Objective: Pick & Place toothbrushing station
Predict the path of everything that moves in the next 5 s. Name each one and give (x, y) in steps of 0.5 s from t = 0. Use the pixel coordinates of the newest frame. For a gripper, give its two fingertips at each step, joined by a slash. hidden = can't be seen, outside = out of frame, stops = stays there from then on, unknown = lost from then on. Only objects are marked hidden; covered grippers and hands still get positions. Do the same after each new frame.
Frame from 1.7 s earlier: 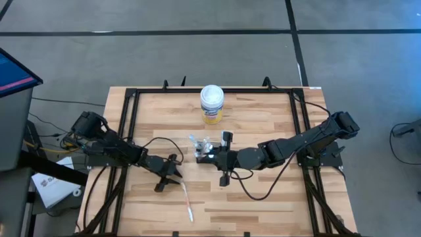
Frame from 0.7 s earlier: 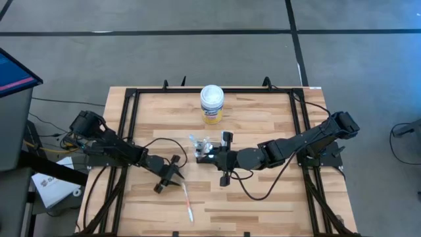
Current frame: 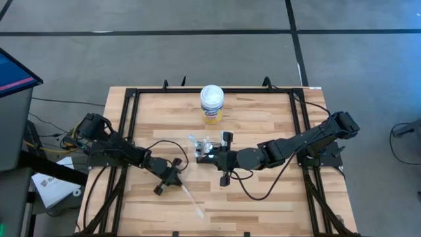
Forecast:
wrapped orange and white toothbrush: (191, 199) (189, 204) (189, 196) (192, 191) (197, 187) (199, 182) (200, 180) (202, 177) (203, 175) (203, 169) (206, 164)
robot's left gripper: (181, 186)/(181, 187) (182, 186)/(182, 186) (185, 178)/(185, 178) (186, 172)/(186, 172) (191, 170)/(191, 170) (195, 167)/(195, 167) (195, 166)/(195, 166) (196, 162)/(196, 162) (197, 161)/(197, 161) (198, 153)/(198, 155) (198, 153)/(198, 155)
robot's right gripper: (204, 158)/(204, 155) (204, 161)/(204, 158) (205, 165)/(205, 162) (204, 170)/(204, 167) (204, 174)/(204, 171) (204, 178)/(203, 174) (201, 177)/(200, 170) (199, 174)/(198, 167) (199, 171)/(199, 170) (200, 173)/(200, 172) (205, 171)/(205, 171)

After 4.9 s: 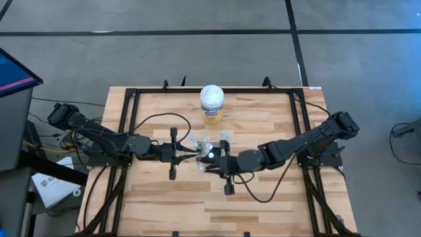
wrapped orange and white toothbrush: (203, 166) (213, 159) (223, 153) (225, 147) (223, 142) (223, 142) (226, 143) (229, 144) (228, 146) (224, 145) (224, 145)
robot's left gripper: (198, 152)/(198, 154) (197, 158)/(197, 160) (197, 159)/(196, 161) (196, 160)/(196, 162) (194, 162)/(194, 164) stops
robot's right gripper: (203, 170)/(203, 170) (212, 167)/(212, 167) (223, 158)/(223, 158) (227, 149)/(227, 149) (224, 144)/(224, 144) (223, 143)/(223, 143) (228, 144)/(228, 144) (232, 145)/(232, 145) (231, 148)/(231, 148) (227, 149)/(227, 148) (227, 150)/(228, 148)

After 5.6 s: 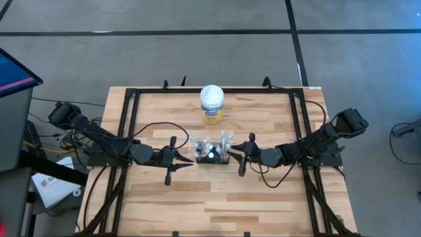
robot's left gripper: (194, 162)/(193, 164) (194, 162)/(193, 164) (192, 155)/(192, 157) (186, 148)/(186, 150) (186, 142)/(186, 144) (173, 136)/(173, 137) (168, 132)/(168, 134) (166, 134)/(166, 136) (164, 136)/(164, 138) (166, 138)/(166, 139) (169, 141)/(169, 142)
robot's right gripper: (227, 151)/(228, 147) (229, 152)/(232, 144) (236, 151)/(238, 146) (239, 155)/(240, 150) (241, 148)/(241, 143) (254, 136)/(255, 131) (263, 131)/(264, 127) (268, 128)/(269, 125) stops

